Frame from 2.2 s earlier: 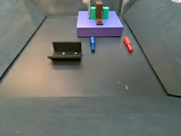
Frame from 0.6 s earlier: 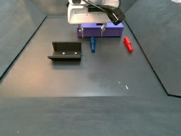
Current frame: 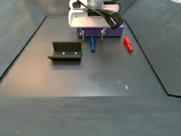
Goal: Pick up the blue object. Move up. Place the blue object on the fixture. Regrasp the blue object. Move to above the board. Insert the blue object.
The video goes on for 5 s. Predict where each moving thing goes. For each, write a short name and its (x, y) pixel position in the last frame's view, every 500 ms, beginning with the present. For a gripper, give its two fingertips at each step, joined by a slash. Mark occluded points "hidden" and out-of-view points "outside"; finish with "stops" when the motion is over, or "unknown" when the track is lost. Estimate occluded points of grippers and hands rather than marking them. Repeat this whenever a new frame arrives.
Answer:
blue peg: (93, 44) (94, 45) (94, 44) (96, 44) (97, 42) (95, 38) (92, 34) (81, 38) (74, 40) (70, 41) (68, 43)
gripper: (84, 39)/(100, 39) (88, 42)/(98, 42) (90, 42)/(97, 42) (91, 41)/(98, 40) (93, 41)/(100, 41) (93, 33)/(101, 32) (87, 31)/(95, 31) (76, 33)/(85, 34) (69, 35)/(79, 35) (65, 35)/(74, 36) (63, 37)/(72, 38)

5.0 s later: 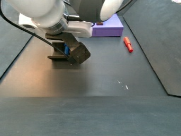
gripper: (63, 37)/(72, 38) (62, 38)/(71, 38) (58, 32)/(78, 33) (54, 12)/(76, 14) (45, 11)/(68, 13) (42, 11)/(66, 13) (46, 17)/(69, 18) (50, 21)/(73, 23) (52, 25)/(74, 27) (52, 34)/(73, 35) (54, 39)/(74, 39)

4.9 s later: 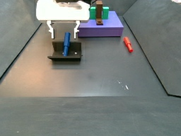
blue peg: (67, 44) (66, 44) (65, 43) (66, 43) (67, 43) (64, 24) (58, 1) hidden hidden hidden hidden
gripper: (54, 38)/(74, 39) (55, 41)/(75, 40) (60, 40)/(69, 40) (61, 40)/(70, 40) (62, 40)/(71, 40) (58, 22)/(69, 22) outside outside outside outside outside

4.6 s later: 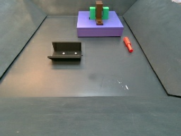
blue peg: hidden hidden hidden hidden hidden (97, 2) (97, 2) (98, 2) (98, 3) (98, 5) (98, 7)
gripper: outside outside outside outside outside outside outside outside outside (93, 2)/(99, 2) (93, 4)/(99, 4)

